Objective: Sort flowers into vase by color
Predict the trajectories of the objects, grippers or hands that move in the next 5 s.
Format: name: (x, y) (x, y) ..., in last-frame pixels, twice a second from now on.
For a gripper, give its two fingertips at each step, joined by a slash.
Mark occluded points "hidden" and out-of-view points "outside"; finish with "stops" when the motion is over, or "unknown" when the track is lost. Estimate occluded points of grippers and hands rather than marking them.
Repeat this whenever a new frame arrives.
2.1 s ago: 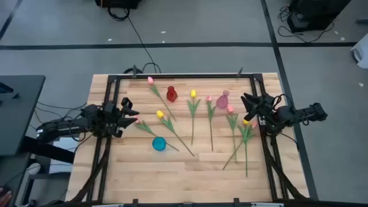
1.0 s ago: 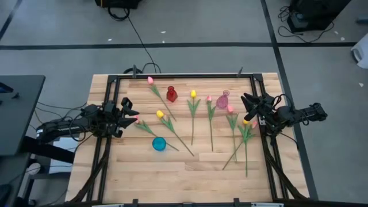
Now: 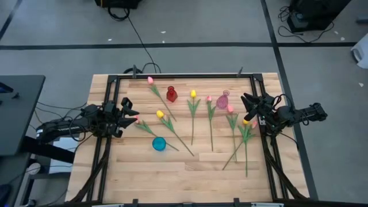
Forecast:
pink tulip: (233, 129) (233, 129) (233, 129) (233, 129) (233, 129) (233, 129) (233, 129) (233, 129) (233, 129) (232, 131) (228, 116)
robot's left gripper: (139, 114)/(137, 119) (139, 114)/(137, 119) (139, 114)/(137, 119) (138, 113)/(135, 118) (135, 109)/(133, 114) (148, 97)/(149, 101) (159, 101)/(160, 107) (159, 108)/(159, 114) stops
robot's right gripper: (241, 97)/(244, 94) (241, 97)/(244, 94) (241, 97)/(244, 94) (248, 89)/(250, 87) (247, 91)/(249, 89) (233, 97)/(235, 93) (225, 118)/(229, 114) (232, 128)/(236, 125) (231, 133)/(236, 130) (233, 133)/(234, 132) (220, 127)/(220, 127)

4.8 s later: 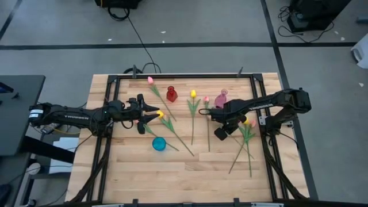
pink tulip: (231, 135) (224, 89) (225, 63) (225, 67) (225, 71) (225, 76) (223, 82) (221, 86) stops
robot's right gripper: (228, 135)/(228, 135) (215, 96)/(215, 95) (223, 67)/(223, 67) (224, 72)/(224, 72) (223, 76)/(223, 76) (224, 82)/(226, 80) (230, 97)/(233, 95) (237, 126)/(240, 124) (203, 143)/(204, 140) (185, 139)/(186, 136) (175, 124)/(177, 121)

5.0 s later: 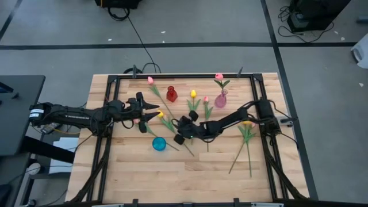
pink tulip: (159, 96) (158, 97) (158, 103) (158, 101) (158, 98) (162, 96) (169, 94) (177, 93) (176, 93) (177, 92) (179, 92)
robot's left gripper: (159, 107)/(160, 112) (159, 107)/(160, 113) (159, 107)/(160, 113) (161, 110)/(161, 115) (170, 108)/(171, 114) (183, 107)/(183, 113) (195, 107)/(195, 113) (198, 103)/(198, 109) (200, 105)/(200, 111) (200, 107)/(200, 107) (190, 109)/(190, 109)
robot's right gripper: (175, 124)/(177, 121) (174, 120)/(175, 119) (181, 120)/(181, 120) (193, 106)/(193, 106) (198, 111)/(198, 111) (197, 117)/(197, 117) (202, 116)/(202, 116) (212, 114)/(212, 114) (211, 114)/(211, 114) (210, 114)/(211, 112) (199, 115)/(201, 109)

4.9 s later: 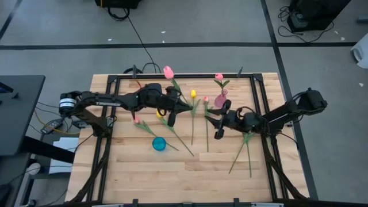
pink tulip: (178, 91) (183, 98) (183, 103) (187, 103) (191, 103) (207, 97) (232, 85) (245, 74) (244, 71) (234, 76) (230, 90)
robot's left gripper: (191, 108)/(191, 109) (187, 113)/(187, 113) (188, 111)/(188, 112) (194, 113)/(194, 113) (193, 112)/(193, 113) (187, 105)/(188, 111) (179, 107)/(180, 112) (175, 110)/(175, 116) stops
robot's right gripper: (204, 115)/(206, 110) (189, 112)/(191, 106) (189, 110)/(190, 104) (189, 110)/(190, 104) (190, 104)/(190, 104) (208, 102)/(208, 101) (230, 89)/(231, 89) (240, 78)/(240, 78) (238, 74)/(238, 74) (228, 80)/(230, 79) (227, 97)/(231, 94)

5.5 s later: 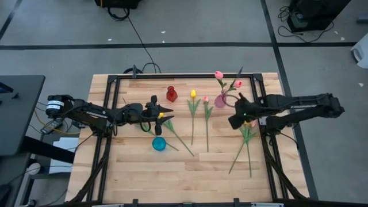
pink tulip: (244, 144) (244, 144) (244, 144) (244, 143) (239, 141) (209, 135) (187, 124) (175, 127) (164, 130) (168, 128) (168, 131)
pink tulip: (207, 120) (207, 120) (207, 120) (207, 120) (207, 120) (207, 120) (202, 118) (199, 117) stops
yellow tulip: (247, 143) (247, 143) (248, 143) (247, 141) (243, 138) stops
robot's left gripper: (173, 110)/(174, 116) (173, 108)/(174, 113) (173, 106)/(174, 112) (173, 106)/(174, 112) (173, 107)/(174, 112) (171, 114)/(171, 120) (169, 110)/(170, 115) (164, 114)/(164, 120) (164, 114)/(164, 120) (158, 114)/(159, 120) (150, 127)/(150, 132)
robot's right gripper: (234, 122)/(238, 119) (242, 141)/(246, 140) (241, 150)/(246, 148) (242, 148)/(245, 147) (244, 146)/(244, 146) (208, 142)/(208, 142) (181, 125)/(181, 125) (170, 133)/(170, 133) (160, 134)/(160, 133) (162, 135)/(162, 132) (176, 138)/(175, 132)

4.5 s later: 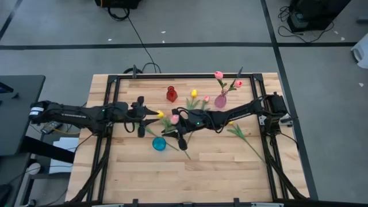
pink tulip: (168, 128) (168, 131) (169, 135) (168, 144) stops
pink tulip: (152, 133) (152, 133) (152, 133) (154, 131) (154, 130) (160, 124) (166, 118) (172, 117) stops
robot's left gripper: (158, 114)/(159, 120) (150, 127)/(150, 132) (151, 131)/(150, 136) (153, 131)/(152, 136) (153, 133)/(153, 134) (158, 124)/(158, 124) (167, 121)/(167, 121) (172, 124)/(172, 124) (174, 123)/(174, 124) stops
robot's right gripper: (162, 135)/(162, 132) (176, 138)/(175, 132) (192, 144)/(192, 138) (191, 147)/(191, 141) (191, 147)/(191, 142) (188, 139)/(189, 134) (182, 130)/(183, 125) (178, 126)/(179, 122) (181, 127)/(183, 122) (186, 128)/(187, 124) (187, 126)/(187, 125)

